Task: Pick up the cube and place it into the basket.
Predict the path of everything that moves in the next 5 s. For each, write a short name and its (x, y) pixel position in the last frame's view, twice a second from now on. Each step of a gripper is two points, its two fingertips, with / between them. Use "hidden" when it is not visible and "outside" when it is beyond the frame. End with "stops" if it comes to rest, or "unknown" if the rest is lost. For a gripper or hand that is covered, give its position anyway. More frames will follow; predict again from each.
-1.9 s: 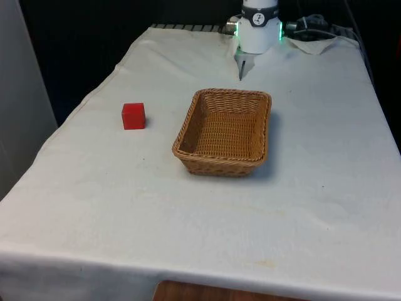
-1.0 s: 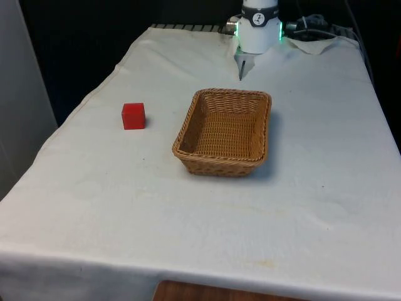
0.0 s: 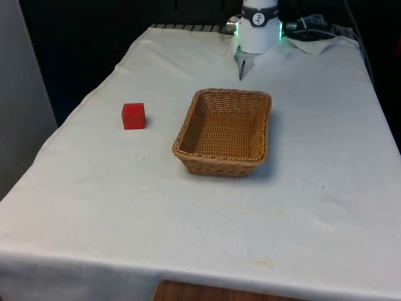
black two-finger gripper: (176, 9)/(222, 9) (157, 23)/(201, 25) (145, 36)/(188, 39) (138, 47)/(180, 51) (127, 60)/(167, 64) (121, 74)/(159, 76) (121, 86)/(160, 87) (118, 94)/(156, 94) (115, 102)/(152, 101) (114, 109)/(151, 108) (115, 115)/(152, 114)

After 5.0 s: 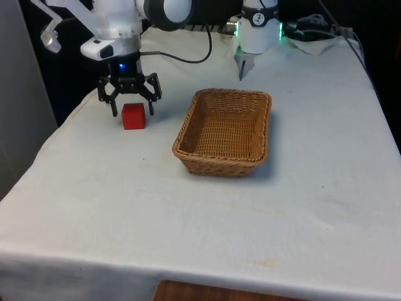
red cube: (133, 116) (135, 117) (132, 107) (129, 97) (132, 85) (141, 82) (159, 85) (179, 91) (199, 97) (222, 105) (229, 122)
black two-finger gripper: (115, 115)/(152, 114) (123, 119)/(147, 118) (120, 110)/(145, 109) (117, 100)/(143, 98) (119, 88)/(146, 87) (128, 84)/(156, 83) (146, 88)/(173, 87) (166, 94)/(193, 93) (186, 100)/(213, 98) (210, 109)/(237, 107) (217, 126)/(242, 124)

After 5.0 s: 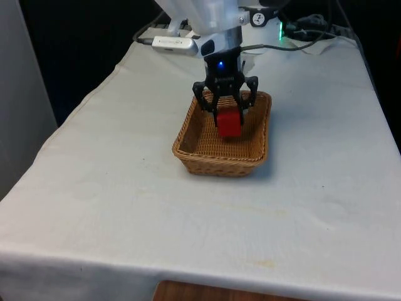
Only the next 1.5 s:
black two-finger gripper: (217, 126)/(242, 124) (216, 129)/(241, 127) (209, 127)/(247, 123) (207, 124)/(248, 120)

